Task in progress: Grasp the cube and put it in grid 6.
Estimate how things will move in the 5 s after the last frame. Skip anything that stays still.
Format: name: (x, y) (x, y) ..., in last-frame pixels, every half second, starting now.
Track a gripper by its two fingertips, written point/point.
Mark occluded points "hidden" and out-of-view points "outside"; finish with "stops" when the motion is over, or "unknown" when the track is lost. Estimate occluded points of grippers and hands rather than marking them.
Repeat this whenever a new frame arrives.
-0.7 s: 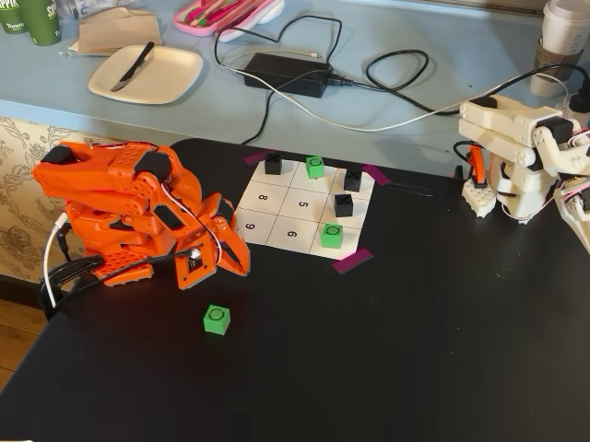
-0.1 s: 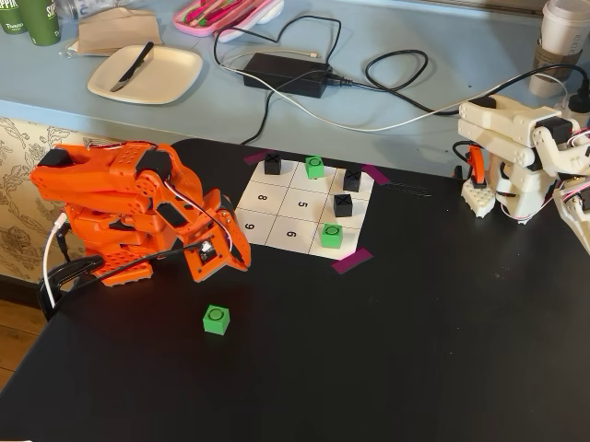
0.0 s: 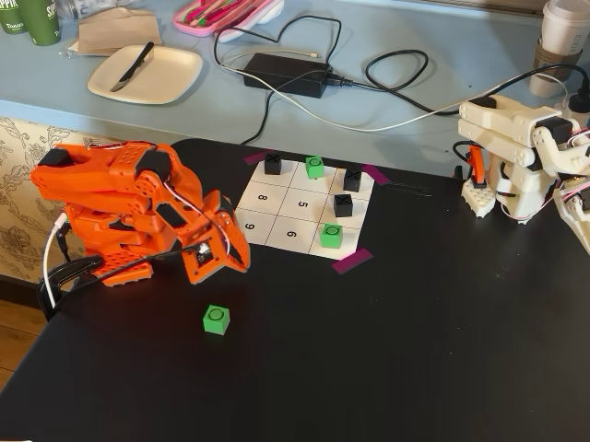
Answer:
left gripper: (244, 272)/(248, 267) (243, 276)/(247, 272) (240, 271)/(245, 267) (230, 225)/(236, 221) (211, 244)/(220, 241) (191, 264)/(204, 261) (178, 280)/(220, 276) (191, 302)/(235, 297) (204, 312)/(244, 304) (202, 295)/(237, 287) (182, 309)/(223, 303)

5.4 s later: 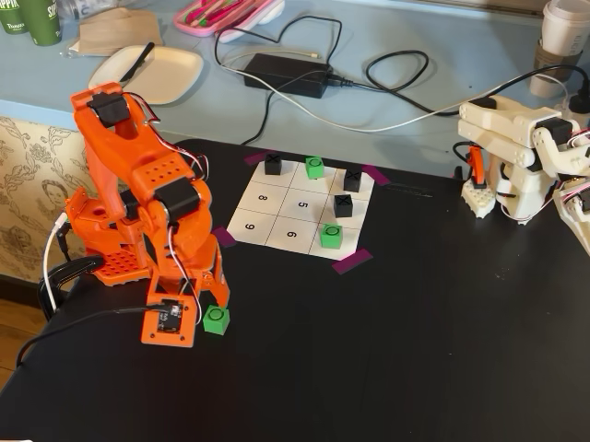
green cube with circle mark: (217, 320) (217, 320) (218, 320) (216, 320) (207, 319) hidden (292, 215) (289, 229) (283, 249) stops
left gripper: (185, 314)/(224, 308) (197, 315)/(234, 308) (203, 320)/(240, 312) (205, 323)/(239, 316) (197, 322)/(218, 315) (254, 259)/(272, 250) (283, 216)/(302, 207) (286, 217)/(308, 206) (280, 223)/(308, 208) (270, 234)/(297, 221) (272, 245)/(295, 231)

